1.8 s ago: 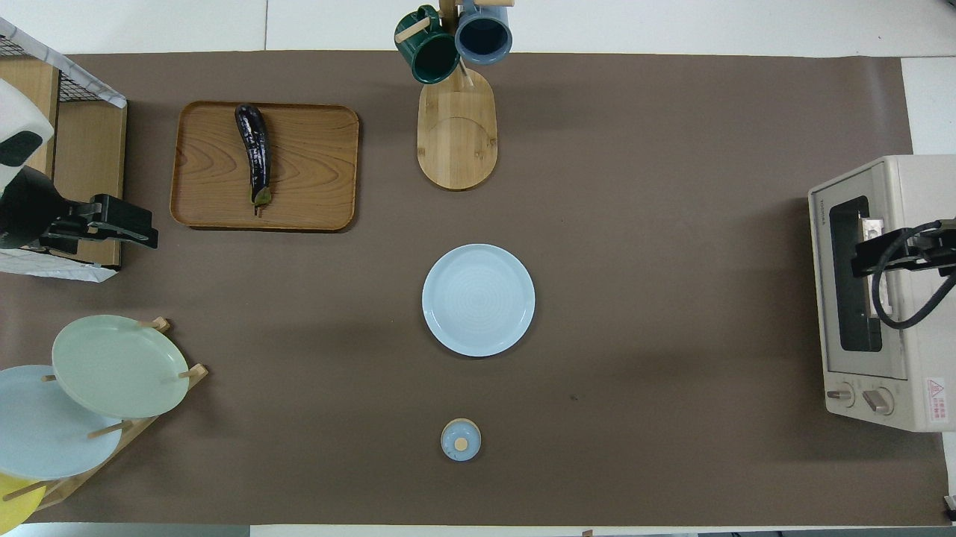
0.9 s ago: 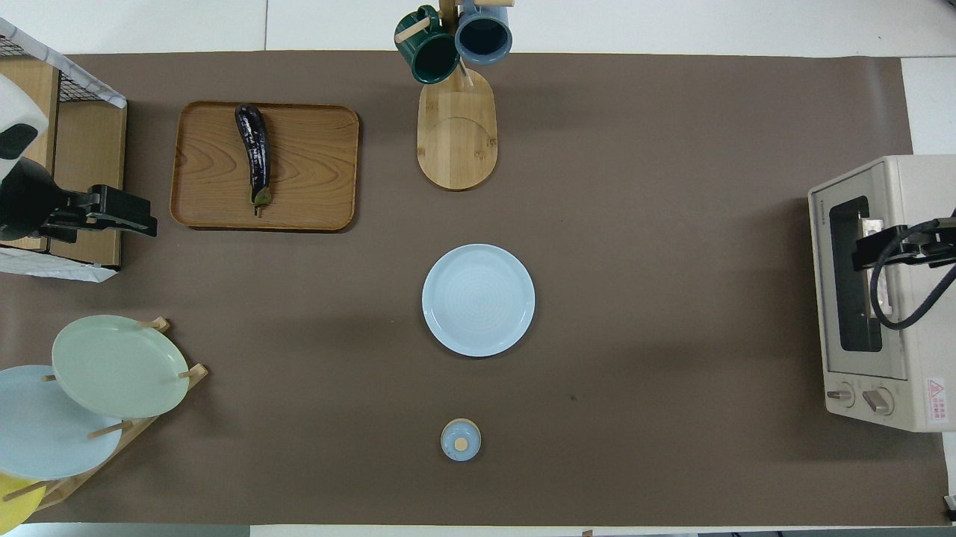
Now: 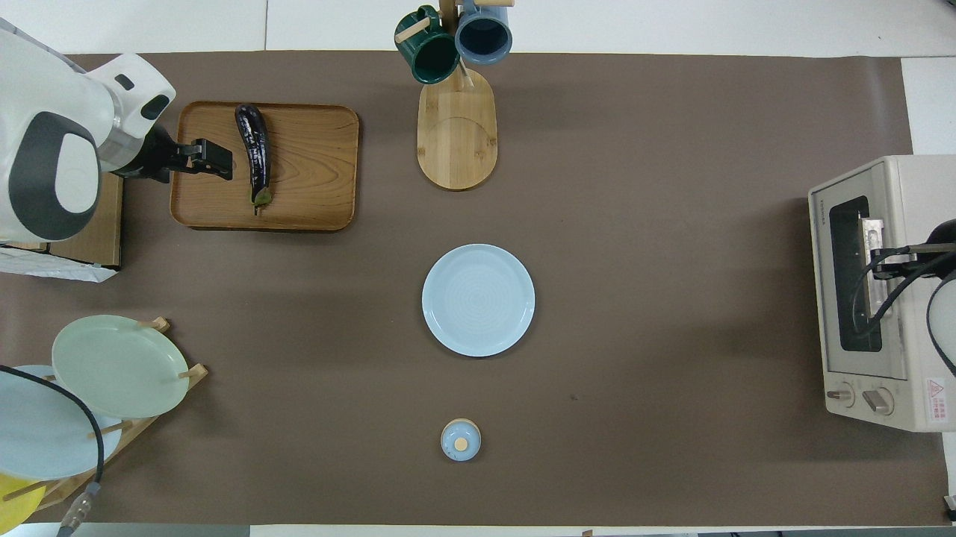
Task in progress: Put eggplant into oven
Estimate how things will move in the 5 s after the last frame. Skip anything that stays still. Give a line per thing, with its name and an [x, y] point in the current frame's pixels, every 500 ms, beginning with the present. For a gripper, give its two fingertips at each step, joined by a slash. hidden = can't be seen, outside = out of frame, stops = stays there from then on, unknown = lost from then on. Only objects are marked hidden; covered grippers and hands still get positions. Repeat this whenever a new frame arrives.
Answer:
dark purple eggplant: [255, 155] [255, 155] [255, 155] [260, 155] [256, 153] [300, 192] [405, 266] [461, 302] [475, 298] stops
toaster oven door with glass window: [859, 273] [859, 273] [841, 273] [812, 274] [788, 277] [779, 280] stops
robot's left gripper: [224, 170]/[166, 174] [266, 142]/[215, 145] [280, 149]/[230, 150] [281, 156]/[246, 156] [268, 156]/[251, 156] [288, 183]/[267, 187] [427, 255]/[406, 259] [473, 295]/[454, 297] [491, 296]/[473, 298] [485, 282]/[444, 289] [335, 199]/[276, 215]
robot's right gripper: [880, 270]/[879, 270] [879, 279]/[878, 279] [848, 277]/[848, 277] [790, 272]/[790, 272] [736, 269]/[736, 269] [719, 271]/[718, 271] [704, 270]/[703, 271] [693, 257]/[684, 257] [706, 249]/[665, 251] [714, 246]/[661, 250] [633, 235]/[575, 240]

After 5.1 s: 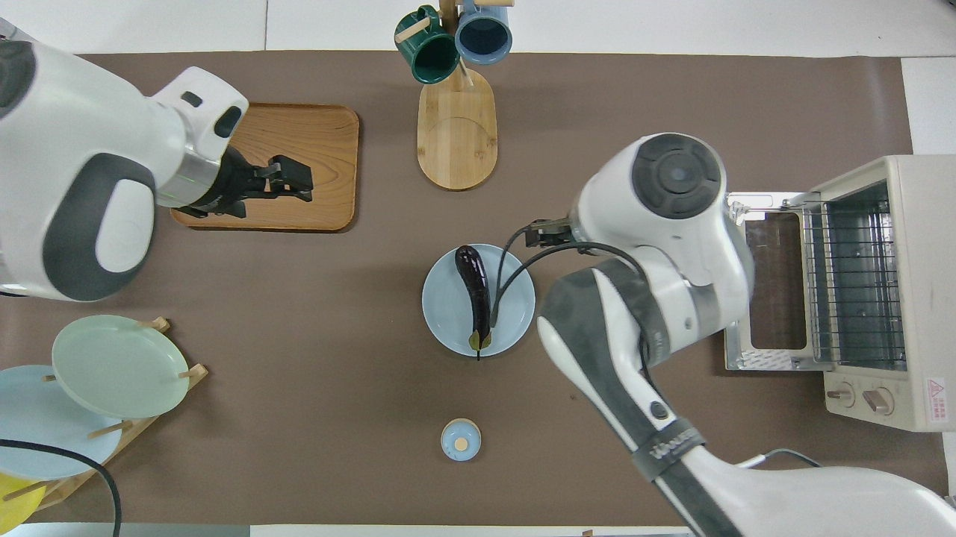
dark purple eggplant: [476, 297] [476, 297] [476, 297] [506, 281] [530, 268] hidden hidden [876, 274] [863, 277] hidden hidden
light blue plate: [478, 300] [478, 300] [478, 300] [512, 282] [586, 256] [830, 247] [854, 279] [861, 284] [857, 285] hidden hidden
robot's left gripper: [304, 191]/[244, 206] [192, 219]/[121, 225] [187, 253]/[113, 254] [176, 247]/[100, 245] stops
robot's right gripper: [604, 235]/[544, 240] [457, 276]/[402, 282] [445, 293]/[408, 300] [437, 299]/[430, 300] [522, 258]/[521, 258] [732, 250]/[731, 250] [808, 293]/[807, 293] [805, 298]/[803, 299] [807, 298]/[800, 299] [799, 269]/[775, 274] [712, 271]/[711, 271]

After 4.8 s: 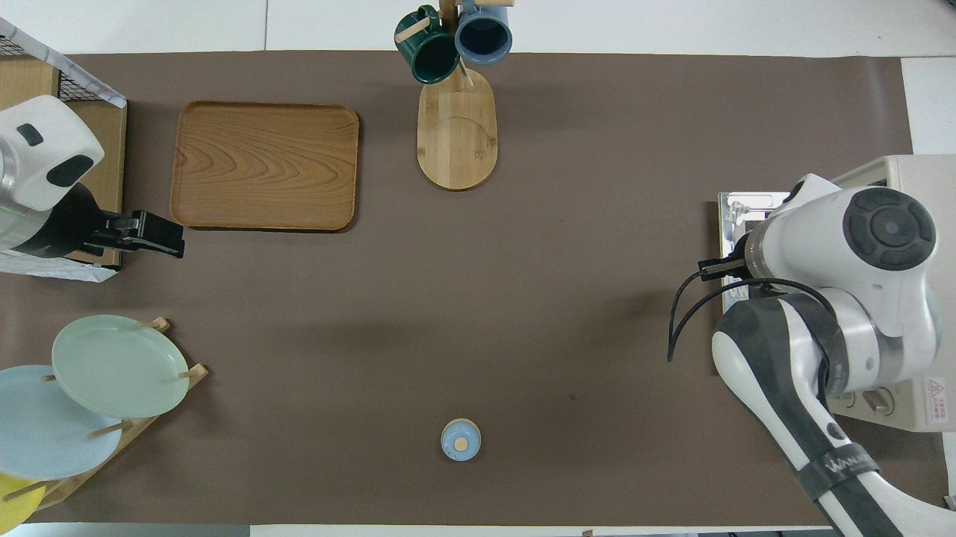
light blue plate: hidden hidden [862, 289] [862, 289] [862, 289] hidden hidden [896, 289] stops
toaster oven door with glass window: [774, 280] [774, 280] [774, 280] [774, 280] [785, 278] [826, 274] [859, 273] stops
robot's right gripper: [725, 266]/[724, 267] [709, 278]/[709, 278] [705, 289]/[705, 289] [714, 291]/[713, 291] [722, 285]/[722, 285] [819, 253]/[819, 253] [871, 253]/[870, 253] [894, 238]/[870, 244] [916, 251]/[854, 262] [933, 248]/[856, 260] [933, 248]/[856, 260]

